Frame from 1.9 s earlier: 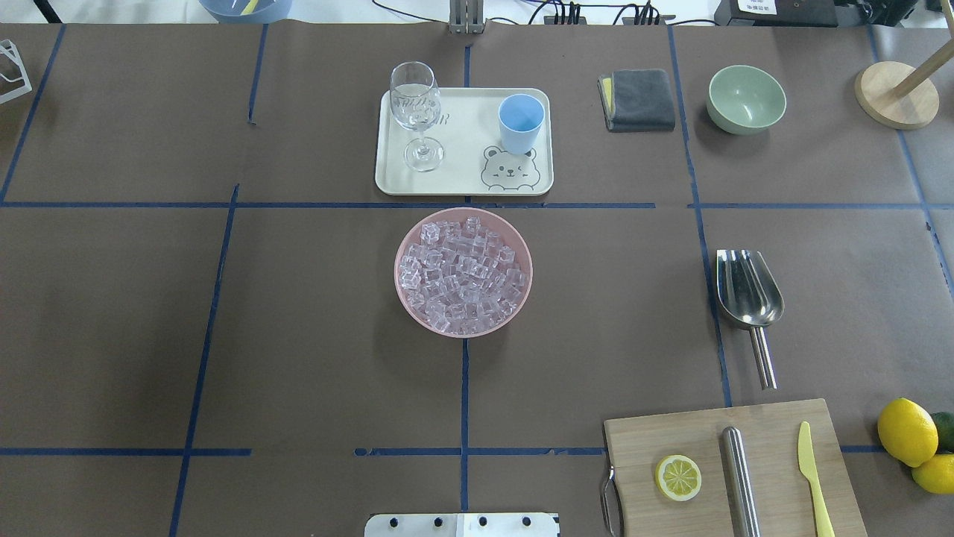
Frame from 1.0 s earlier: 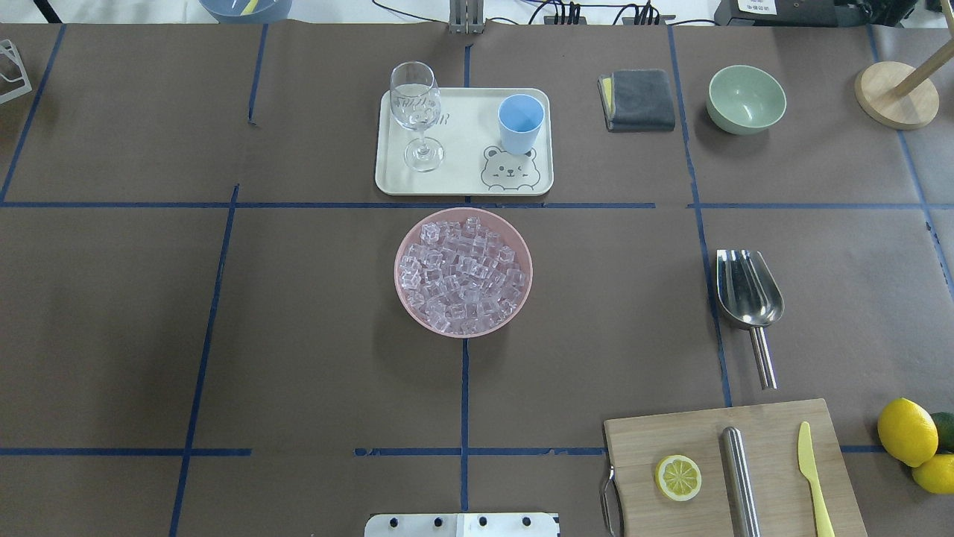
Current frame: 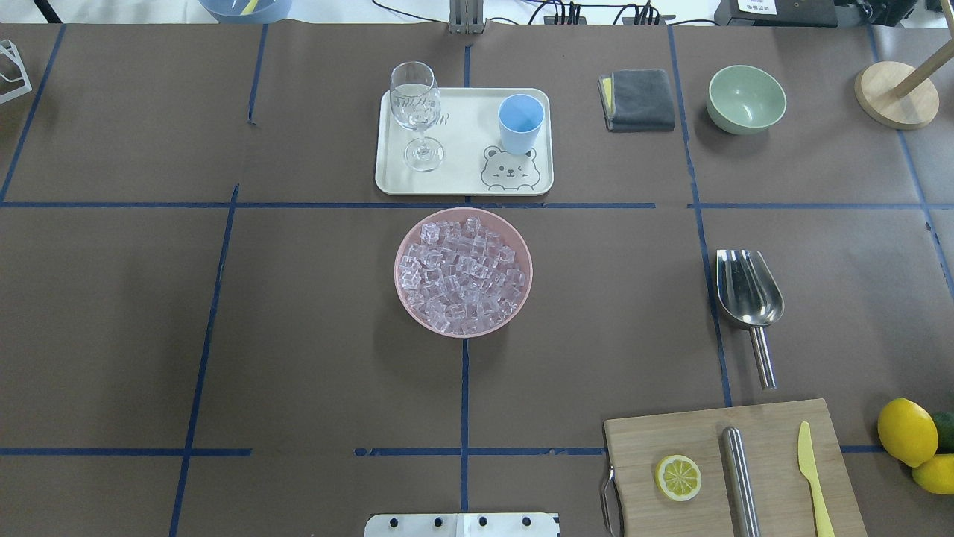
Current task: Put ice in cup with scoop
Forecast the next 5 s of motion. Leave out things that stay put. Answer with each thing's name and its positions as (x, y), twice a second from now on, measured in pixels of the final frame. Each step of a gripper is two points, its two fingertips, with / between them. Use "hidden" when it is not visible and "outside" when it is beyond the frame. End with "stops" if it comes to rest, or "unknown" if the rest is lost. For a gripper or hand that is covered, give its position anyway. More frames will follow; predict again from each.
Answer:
robot's left gripper: outside outside (25, 99)/(52, 145) (156, 173)/(165, 224) (278, 224)/(281, 277) (364, 271)/(366, 324) (393, 271)/(396, 324) (402, 267)/(405, 320) stops
robot's right gripper: outside outside outside outside outside outside outside outside (952, 235)/outside (851, 272)/(909, 276) (755, 325)/(814, 327)

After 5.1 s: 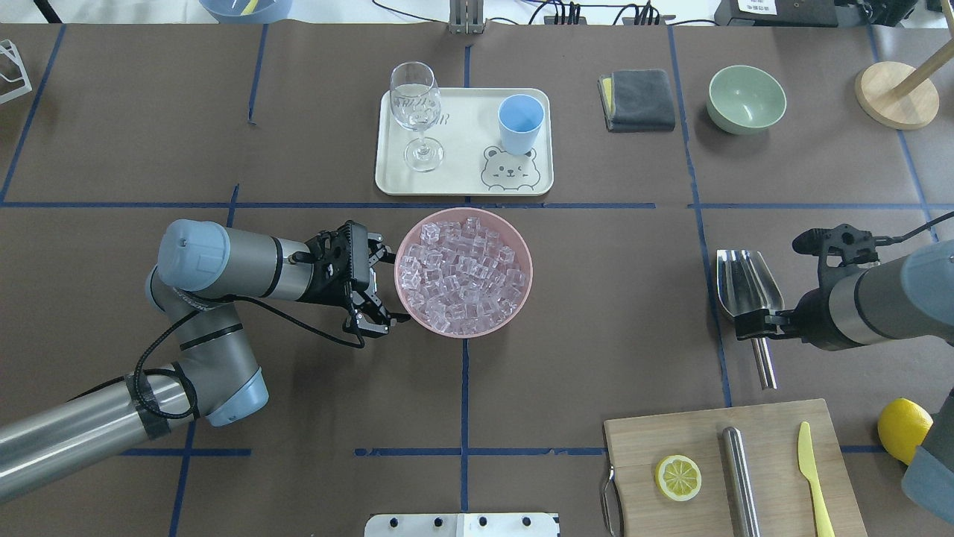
metal ice scoop: (750, 304) (750, 304) (750, 304) (746, 296) (734, 281) (703, 259) (669, 240) (618, 236) (585, 240) (553, 247) (529, 257)
robot's right gripper: (740, 333)/(799, 335) (723, 353)/(779, 355) (735, 362)/(764, 363) (743, 358)/(756, 359) (743, 342)/(756, 340) (754, 322)/(764, 312) (734, 291)/(742, 279) (682, 281)/(691, 267) (655, 266)/(661, 251) (618, 273)/(624, 258) (600, 288)/(605, 272)

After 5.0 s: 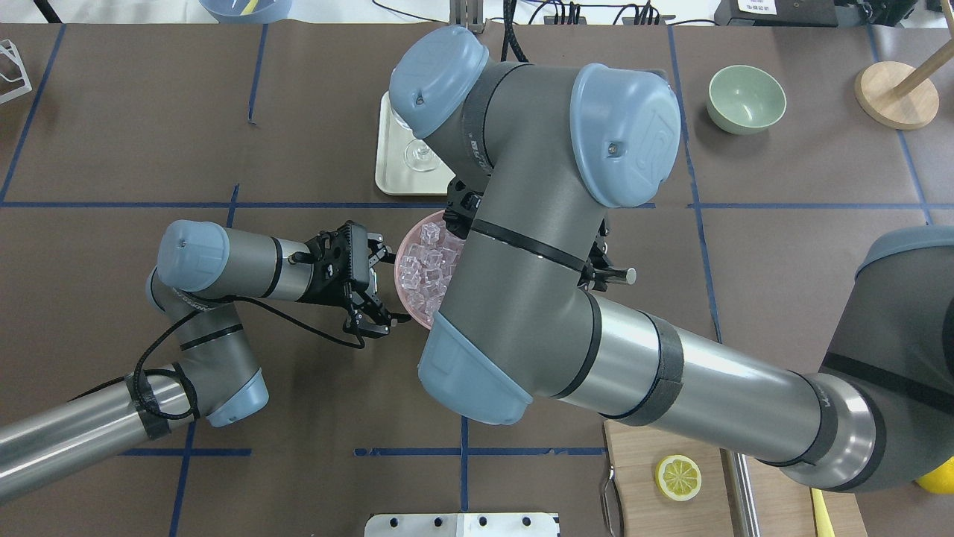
metal ice scoop: (529, 257) (525, 263) (514, 267) (492, 268) (483, 269) (480, 270) (487, 275) (492, 279) (495, 281) (514, 267) (539, 244)
robot's right gripper: (600, 287)/(605, 272) (600, 297)/(605, 282) (586, 299)/(592, 284) (557, 291)/(562, 277) (542, 292)/(548, 278) (546, 294)/(551, 281) (554, 298)/(560, 285) (554, 303)/(560, 290) (559, 311)/(565, 298) (555, 311)/(562, 299) (586, 312)/(593, 299)

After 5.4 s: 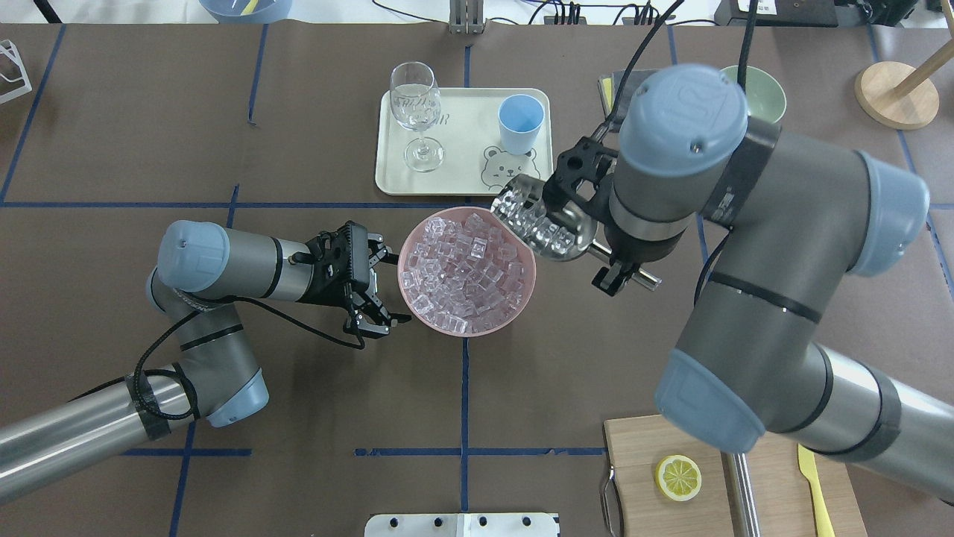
metal ice scoop: (559, 227) (581, 152) (591, 112) (588, 100) (579, 95) (571, 94) (568, 92) (571, 92) (574, 91) (605, 92) (676, 120)
robot's right gripper: (617, 281)/(625, 268) (629, 205)/(640, 195) (631, 163)/(643, 154) (639, 155)/(650, 146) (633, 150)/(644, 140) (637, 148)/(647, 138) (637, 144)/(646, 133) (640, 141)/(649, 130) (640, 139)/(649, 128) (656, 120)/(669, 112) (717, 185)/(734, 181)

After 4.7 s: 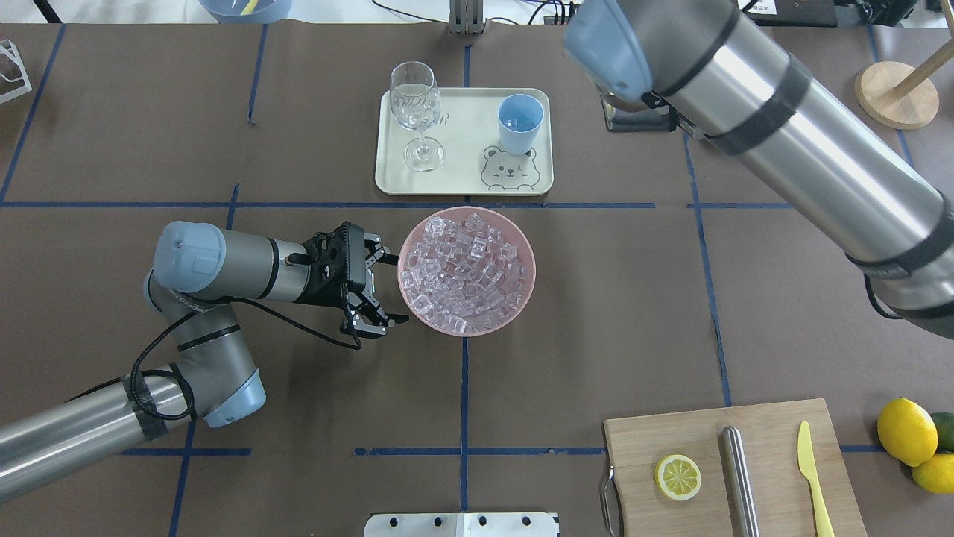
metal ice scoop: (634, 92) (706, 138) (735, 207) (759, 277) (753, 298) (749, 308) stops
robot's right gripper: (671, 133)/(686, 126) (743, 214)/(760, 211) (774, 282)/(790, 281) (761, 341)/(776, 342) (750, 366)/(763, 366) (748, 370)/(762, 371) (746, 373)/(760, 374) (745, 373)/(759, 373) (734, 369)/(767, 370) (738, 308)/(797, 310) (877, 231)/(938, 219)

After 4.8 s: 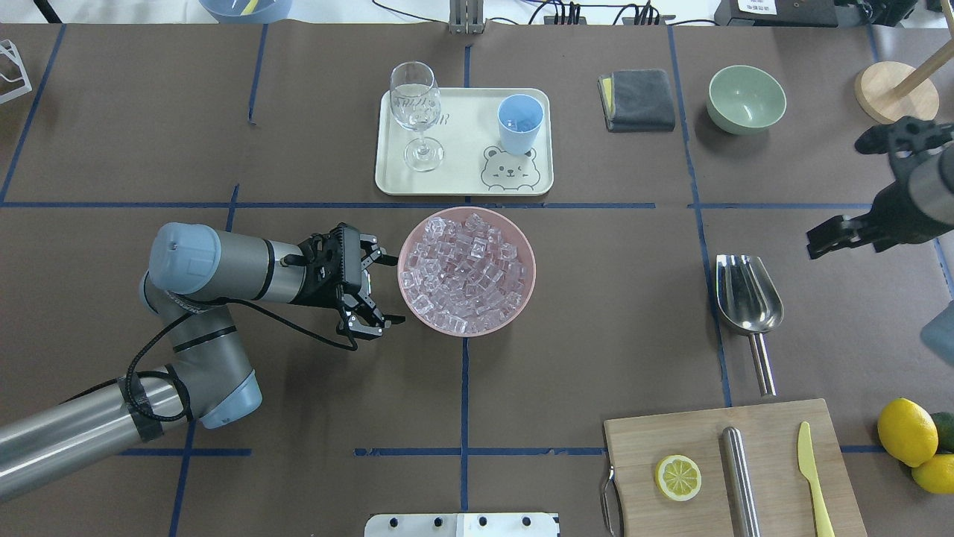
robot's left gripper: (398, 267)/(401, 320) (392, 256)/(396, 310) (289, 185)/(301, 234) (116, 101)/(143, 140) outside/(10, 90) outside outside stops
robot's right gripper: (817, 252)/(878, 245) outside outside outside stops

